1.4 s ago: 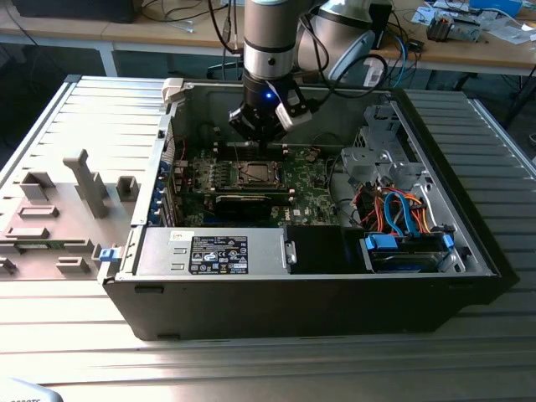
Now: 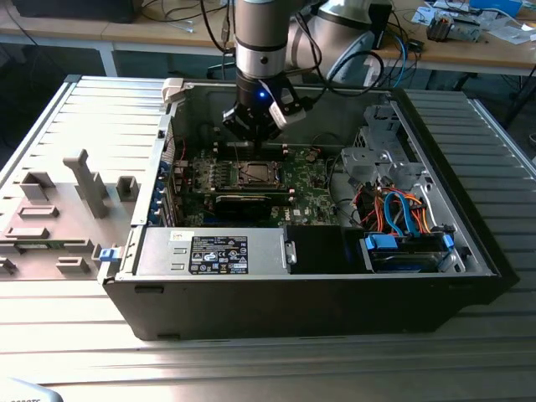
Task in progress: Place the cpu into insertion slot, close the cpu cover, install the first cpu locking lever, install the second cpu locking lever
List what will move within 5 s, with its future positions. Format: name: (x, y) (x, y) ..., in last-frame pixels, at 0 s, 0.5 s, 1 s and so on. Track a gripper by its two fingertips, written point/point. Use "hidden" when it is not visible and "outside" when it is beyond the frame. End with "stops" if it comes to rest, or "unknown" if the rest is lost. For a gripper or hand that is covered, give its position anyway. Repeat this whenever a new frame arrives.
gripper: (257, 154)/(257, 154) (250, 152)/(250, 152) (244, 151)/(244, 151) (238, 151)/(237, 151) (231, 151)/(231, 151) (228, 150)/(227, 150) (227, 146)/(227, 146) (227, 141)/(227, 141) (227, 137)/(227, 137) stops

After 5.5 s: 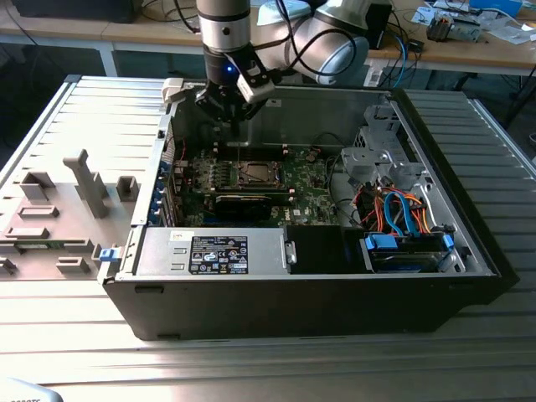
first metal cpu locking lever: (239, 152) (244, 152) (253, 153) stops
gripper: (236, 137)/(236, 137) (243, 137)/(242, 137) (244, 137)/(243, 137) (244, 140)/(244, 140) (244, 142)/(244, 142) (244, 144)/(243, 144) (239, 145)/(238, 145) (239, 146)/(239, 146) (240, 149)/(239, 149) (240, 151)/(240, 151) (243, 153)/(243, 153)

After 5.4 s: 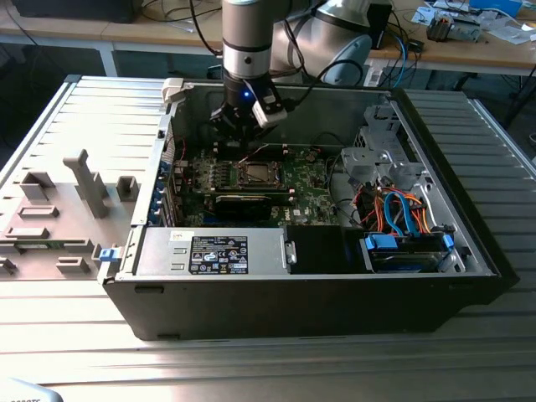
gripper: (245, 154)/(244, 154) (245, 156)/(244, 156) (245, 156)/(244, 156) (246, 157)/(245, 157) (252, 160)/(252, 160) (256, 161)/(256, 161) (260, 162)/(260, 162) (265, 162)/(264, 162) (268, 163)/(267, 163) (268, 160)/(268, 160) (269, 155)/(268, 155)

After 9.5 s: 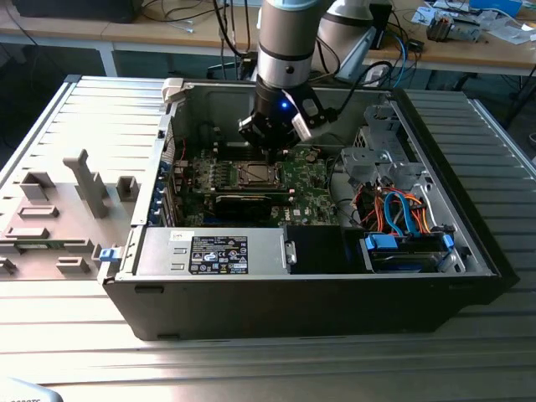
gripper: (271, 163)/(271, 163) (272, 167)/(272, 167) (272, 168)/(272, 168) (272, 168)/(272, 168) (272, 168)/(271, 168) (269, 174)/(268, 174) (264, 177)/(264, 177) (259, 179)/(258, 179) (255, 182)/(254, 182) (247, 185)/(247, 185) (241, 183)/(241, 183)

